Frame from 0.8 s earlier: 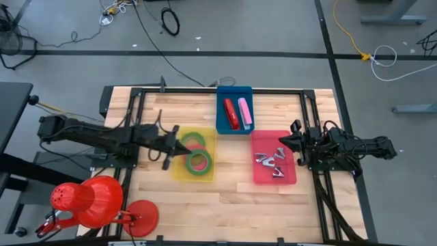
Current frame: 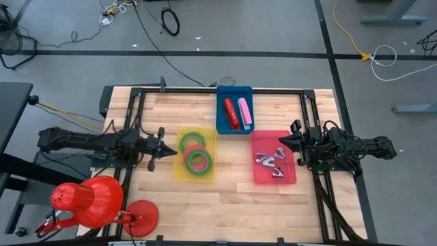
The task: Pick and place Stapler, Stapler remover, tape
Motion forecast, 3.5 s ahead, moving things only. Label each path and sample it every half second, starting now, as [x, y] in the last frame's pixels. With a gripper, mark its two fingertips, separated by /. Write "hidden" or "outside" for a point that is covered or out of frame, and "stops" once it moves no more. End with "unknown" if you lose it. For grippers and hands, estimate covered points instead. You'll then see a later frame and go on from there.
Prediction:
robot's left gripper: [178, 153]/[177, 153] [173, 152]/[173, 152] [172, 148]/[172, 148] stops

